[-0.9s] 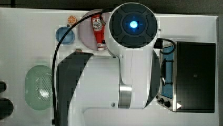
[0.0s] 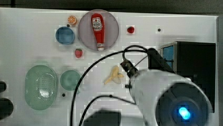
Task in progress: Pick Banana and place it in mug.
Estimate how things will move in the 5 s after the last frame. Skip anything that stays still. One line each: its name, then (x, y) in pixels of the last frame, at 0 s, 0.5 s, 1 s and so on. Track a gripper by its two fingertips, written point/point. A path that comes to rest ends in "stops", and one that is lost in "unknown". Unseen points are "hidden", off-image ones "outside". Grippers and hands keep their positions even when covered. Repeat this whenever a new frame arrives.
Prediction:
peeled yellow toy banana: (114, 75) (114, 75) (114, 75) (114, 75) (115, 75) (119, 76) (122, 78) (111, 85) (82, 91) hidden hidden
gripper: (143, 86)/(128, 67) (133, 82)/(118, 73) (130, 79)/(116, 77) (127, 78)/(114, 76) (121, 76)/(112, 76) (123, 80)/(116, 80) (129, 76)/(122, 75) (122, 86)/(113, 85) (77, 88)/(69, 87) (65, 86)/(57, 84) (74, 83)/(67, 80)

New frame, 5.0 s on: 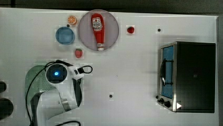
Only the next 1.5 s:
gripper: (73, 82)/(66, 79) (75, 81)/(61, 74) (77, 80)/(60, 71) (99, 93)/(79, 77)

